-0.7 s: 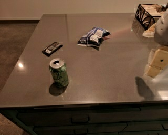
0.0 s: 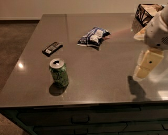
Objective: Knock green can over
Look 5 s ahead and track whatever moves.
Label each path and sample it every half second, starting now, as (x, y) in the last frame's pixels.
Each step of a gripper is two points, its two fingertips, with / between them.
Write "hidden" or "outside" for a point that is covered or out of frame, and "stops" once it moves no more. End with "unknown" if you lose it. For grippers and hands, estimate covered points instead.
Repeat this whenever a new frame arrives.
green soda can: (59, 73) (59, 73) (59, 73) (59, 73) (59, 73) (59, 73) (59, 72) (61, 70) (74, 64) (87, 60) (94, 61)
robot gripper: (136, 79)/(135, 37) (113, 80)/(116, 40) (90, 80)/(98, 42) (72, 84)/(82, 47) (62, 86)/(73, 49) (56, 85)/(66, 52) (53, 80)/(59, 58) (54, 74)/(58, 60) (67, 67)/(70, 54) (81, 63)/(83, 51) (88, 65)/(89, 53)

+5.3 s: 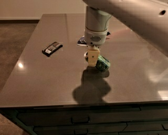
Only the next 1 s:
green soda can: (97, 61) (96, 64) (89, 67)
robot gripper: (92, 66)/(92, 54) (93, 70)/(93, 54) (93, 76)/(93, 47)

